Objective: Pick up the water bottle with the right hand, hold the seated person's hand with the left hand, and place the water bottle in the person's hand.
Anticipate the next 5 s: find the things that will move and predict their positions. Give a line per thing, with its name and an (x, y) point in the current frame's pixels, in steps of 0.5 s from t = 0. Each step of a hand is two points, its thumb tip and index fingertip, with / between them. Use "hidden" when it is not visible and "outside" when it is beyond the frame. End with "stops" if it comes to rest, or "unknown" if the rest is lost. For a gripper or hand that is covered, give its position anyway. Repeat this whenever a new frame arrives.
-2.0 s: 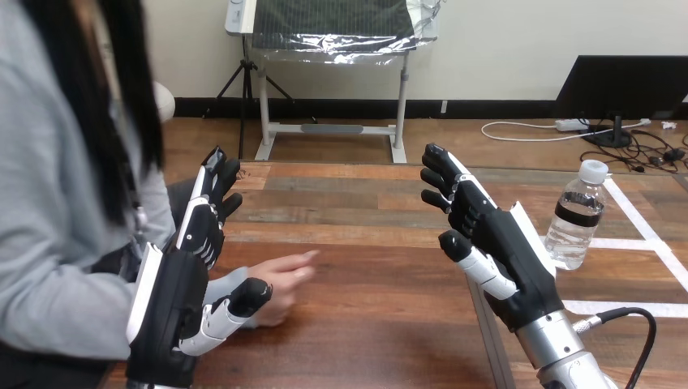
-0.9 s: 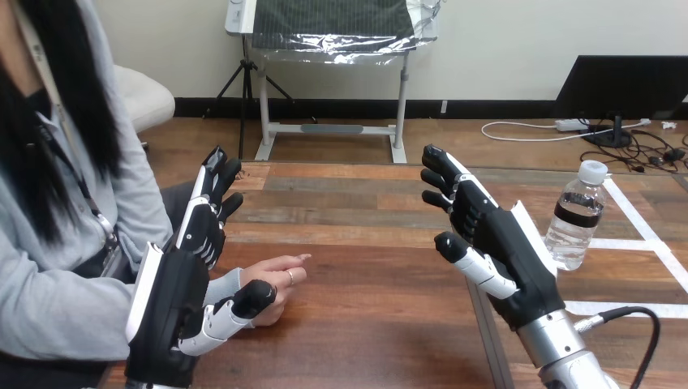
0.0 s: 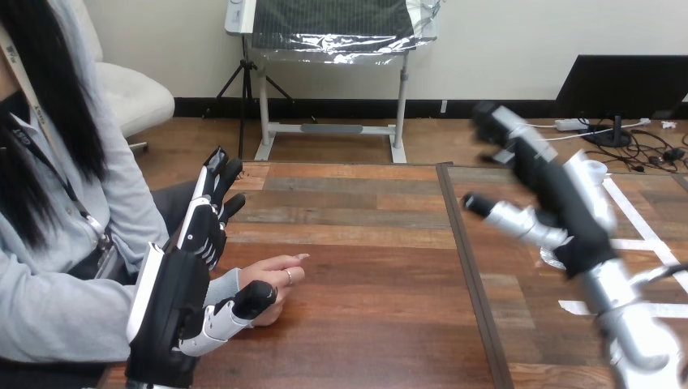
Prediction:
left robot hand: (269, 290)/(220, 150) (268, 290)/(220, 150) (267, 290)/(221, 150) (266, 290)/(220, 150) (266, 290)/(218, 150) (265, 291)/(217, 151) (265, 294)/(216, 154) (265, 298)/(216, 158) (265, 301)/(215, 160) stops
right robot hand: (467, 201)/(477, 107) (505, 147)/(535, 56) (533, 93)/(582, 4) (538, 89)/(593, 7) (542, 84)/(604, 10) (546, 85)/(613, 19) (548, 107)/(614, 48) (550, 129)/(615, 78) (551, 149)/(615, 104) (547, 160)/(610, 118) (543, 176)/(599, 134)

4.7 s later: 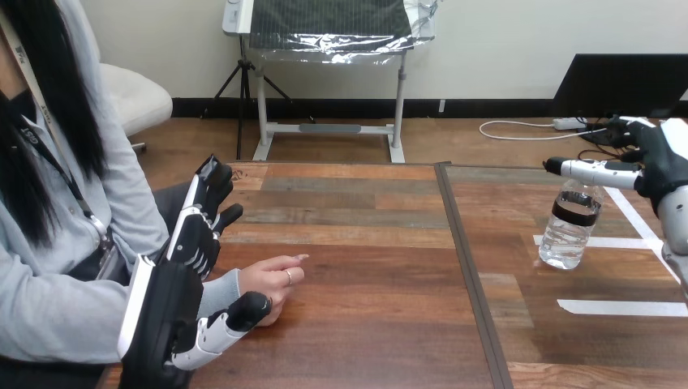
clear water bottle with black band: (573, 218) (573, 218) (573, 218) (573, 218) (572, 219) (567, 222) (561, 227) (557, 230) stops
left robot hand: (264, 302)/(213, 158) (263, 305)/(210, 159) (262, 307)/(209, 159) (261, 306)/(210, 157) (258, 306)/(210, 156) (259, 309)/(212, 159) stops
right robot hand: (546, 164)/(607, 124) (541, 184)/(593, 142) (538, 200)/(584, 154) (541, 210)/(582, 156) (542, 216)/(582, 157) (544, 215)/(583, 160) (542, 212)/(584, 169) (540, 208)/(581, 174) (541, 201)/(579, 173) (541, 194)/(575, 171) (540, 192)/(573, 171)

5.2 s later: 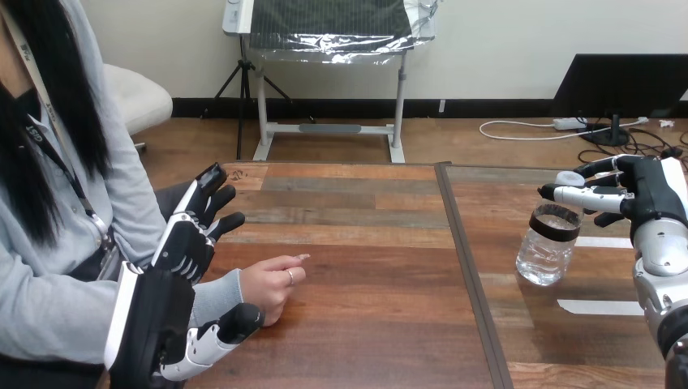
right robot hand: (540, 191)/(573, 171) (539, 190)/(572, 170) (537, 189)/(571, 170) (532, 194)/(569, 168) (525, 194)/(571, 162) (519, 187)/(577, 156) (515, 184)/(577, 153) (512, 183)/(578, 152) (504, 189)/(572, 155) (498, 200)/(568, 168) (492, 211)/(565, 181)

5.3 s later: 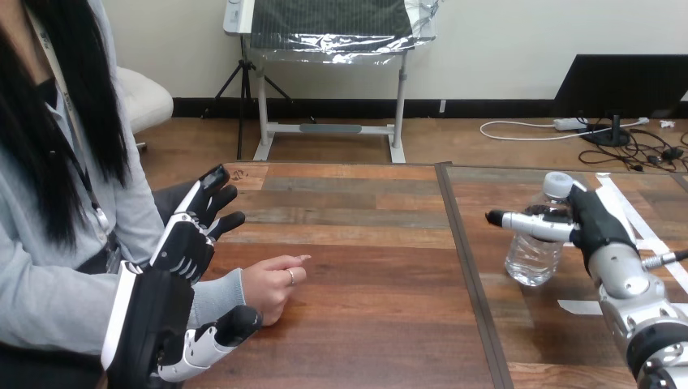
clear water bottle with black band: (540, 231) (536, 232) (536, 232) (535, 233) (533, 235) (532, 233) (527, 230) (519, 225) (510, 219) (496, 214) (478, 211)
left robot hand: (256, 316)/(224, 168) (256, 318)/(224, 169) (255, 320)/(223, 172) (254, 323)/(222, 174) (254, 326)/(221, 176) (254, 326)/(221, 175) (259, 326)/(223, 174) (270, 327)/(227, 180) (284, 326)/(232, 194) (275, 333)/(228, 208) (252, 345)/(219, 224)
right robot hand: (488, 217)/(562, 189) (489, 231)/(560, 201) (489, 244)/(558, 210) (493, 249)/(554, 215) (499, 247)/(550, 218) (499, 240)/(541, 217) (494, 236)/(536, 214) (487, 231)/(527, 209) (478, 226)/(518, 202) (465, 222)/(504, 197) (448, 219)/(487, 193)

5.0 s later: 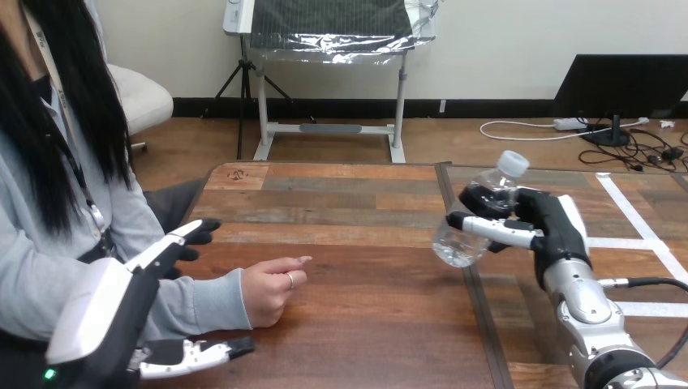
clear water bottle with black band: (478, 211) (469, 204) (467, 194) (464, 185) (461, 178) (458, 173) (455, 168) (453, 164) (452, 163) (449, 165) (445, 169)
left robot hand: (252, 345)/(219, 224) (219, 354)/(203, 237) (208, 347)/(211, 242) (214, 350)/(221, 253) (220, 355)/(229, 262) (225, 360)/(235, 272) (230, 363)/(236, 279) (230, 362)/(232, 282) (231, 360)/(232, 283) stops
right robot hand: (448, 219)/(487, 193) (439, 212)/(477, 186) (437, 202)/(475, 176) (434, 194)/(473, 166) (431, 189)/(470, 159) (429, 185)/(466, 154) (426, 180)/(464, 149) (423, 175)/(462, 144) (423, 176)/(461, 144) (421, 180)/(458, 146) (418, 184)/(455, 150)
person's hand with ring: (312, 259)/(306, 277) (318, 267)/(311, 284) (321, 277)/(314, 291) (319, 277)/(312, 292) (320, 278)/(312, 293) (322, 279)/(313, 295) (325, 282)/(314, 297) (328, 288)/(318, 302) (335, 294)/(322, 308) (338, 296)/(325, 312) (338, 296)/(327, 314)

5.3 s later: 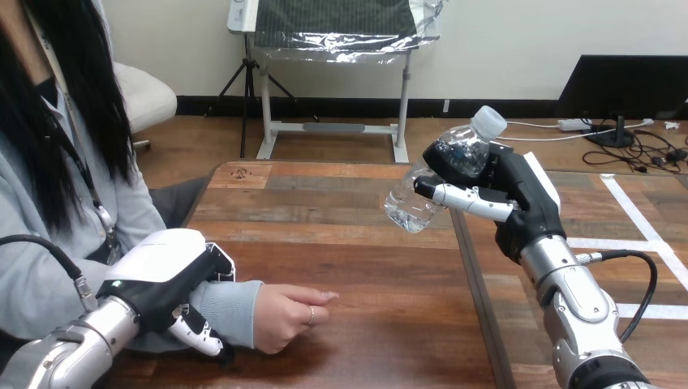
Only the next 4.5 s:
clear water bottle with black band: (443, 171) (434, 176) (422, 185) (403, 202) (388, 213) (376, 231) (373, 249) (372, 257) stops
left robot hand: (231, 356)/(233, 284) (235, 354)/(239, 281) (239, 347)/(244, 275) (243, 341)/(248, 267) (249, 328)/(255, 253) (261, 321)/(265, 245) (267, 322)/(271, 247) (270, 324)/(274, 250) stops
right robot hand: (416, 186)/(453, 153) (408, 192)/(443, 157) (396, 200)/(431, 163) (378, 218)/(412, 179) (364, 228)/(398, 188) (353, 248)/(385, 205) (350, 267)/(382, 224) (348, 275)/(381, 233) stops
person's hand with ring: (338, 296)/(328, 315) (336, 270)/(349, 310) (332, 249)/(375, 309) (329, 241)/(385, 299) (333, 224)/(391, 283) (346, 233)/(401, 275) (349, 254)/(390, 294) (350, 263)/(385, 301) stops

